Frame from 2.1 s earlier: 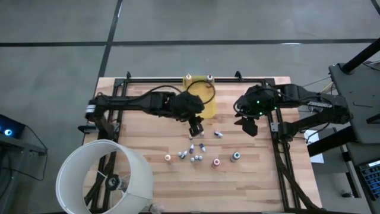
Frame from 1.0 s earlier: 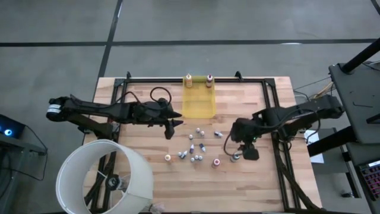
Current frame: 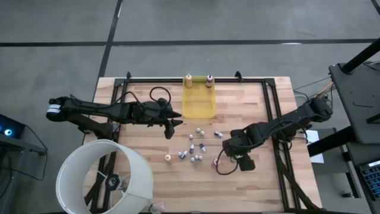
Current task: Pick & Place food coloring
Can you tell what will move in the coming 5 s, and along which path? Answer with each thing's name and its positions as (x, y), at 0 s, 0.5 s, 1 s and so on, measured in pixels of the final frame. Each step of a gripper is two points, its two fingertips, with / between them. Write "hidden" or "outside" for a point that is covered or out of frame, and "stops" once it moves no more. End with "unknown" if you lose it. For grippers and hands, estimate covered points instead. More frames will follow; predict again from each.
large green food coloring bottle: (235, 157) (235, 157) (235, 157) (235, 157) (235, 157) (227, 146) (220, 111) (213, 92) (209, 86) (209, 84) hidden
robot's right gripper: (238, 161)/(236, 152) (239, 160)/(237, 152) (237, 160)/(235, 153) (236, 160)/(234, 154) (237, 158)/(236, 155) (230, 146)/(229, 141) (223, 110)/(224, 106) (215, 91)/(216, 88) (210, 83)/(211, 80) stops

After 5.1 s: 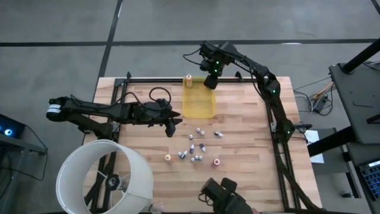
robot's left gripper: (181, 115)/(183, 119) (181, 115)/(183, 119) (181, 115)/(183, 119) (181, 115)/(183, 119) (181, 115)/(183, 119) (181, 115)/(183, 119) (181, 115)/(183, 119) (181, 115)/(183, 119) (181, 115)/(183, 119) (181, 115)/(183, 119) (182, 126)/(182, 131)
robot's right gripper: (211, 83)/(212, 80) (211, 84)/(212, 81) (212, 84)/(214, 81) (210, 82)/(212, 80) (209, 85)/(211, 83) (209, 87)/(212, 85) (208, 87)/(212, 84) (209, 84)/(214, 81) (206, 95)/(208, 91) (212, 104)/(212, 104) (231, 107)/(231, 107)

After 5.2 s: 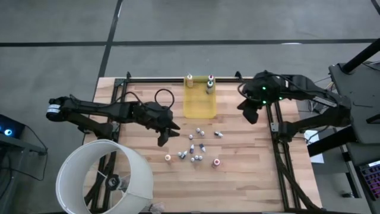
robot's left gripper: (180, 130)/(180, 134) (177, 127)/(177, 133) (178, 136)/(177, 145) (175, 147)/(172, 156) (172, 154)/(169, 163) (170, 153)/(167, 162) stops

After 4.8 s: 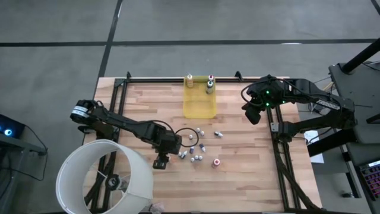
large orange food coloring bottle: (168, 159) (168, 158) (168, 158) (170, 156) (177, 146) (184, 124) hidden hidden (191, 90) stops
small dark bottle with white cap: (180, 155) (180, 155) (180, 155) (180, 155) (186, 147) (185, 145) stops
robot's left gripper: (170, 154)/(168, 161) (170, 156)/(167, 163) (170, 156)/(168, 163) (169, 157)/(168, 161) (179, 144)/(179, 148) (184, 122)/(185, 126) (185, 99)/(187, 102) (189, 88)/(190, 91) (189, 82)/(191, 85) (186, 81)/(188, 84) (186, 83)/(188, 85)

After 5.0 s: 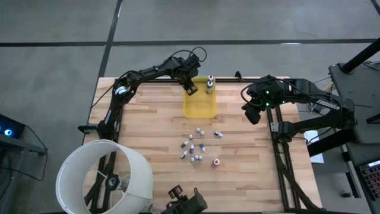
robot's left gripper: (186, 83)/(188, 85) (187, 84)/(188, 86) (187, 83)/(190, 86) (187, 82)/(190, 86) (189, 83)/(192, 87) (190, 100)/(193, 106) (192, 115)/(193, 122) (190, 122)/(190, 129) (188, 133)/(189, 140) (179, 129)/(180, 136) (171, 124)/(172, 131)
robot's right gripper: (242, 108)/(242, 108) (242, 108)/(242, 108) (242, 108)/(242, 108) (242, 108)/(242, 108) (242, 108)/(242, 108) (242, 109)/(242, 109) (238, 119)/(238, 119) (230, 135)/(230, 135) (229, 142)/(229, 142) (229, 146)/(229, 146) (220, 151)/(220, 150)

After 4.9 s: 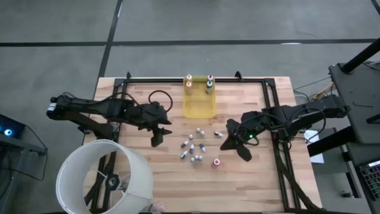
large pink food coloring bottle: (216, 163) (216, 163) (216, 163) (216, 163) (216, 163) (216, 163) (216, 163) (216, 163) (216, 163) (215, 161) (211, 153)
robot's right gripper: (221, 150)/(221, 149) (221, 157)/(219, 150) (220, 160)/(218, 151) (220, 163)/(218, 154) (217, 164)/(215, 155) (218, 165)/(216, 156) (217, 166)/(215, 157) (217, 166)/(215, 158) (217, 167)/(215, 158) (217, 165)/(215, 159) (216, 163)/(215, 159)

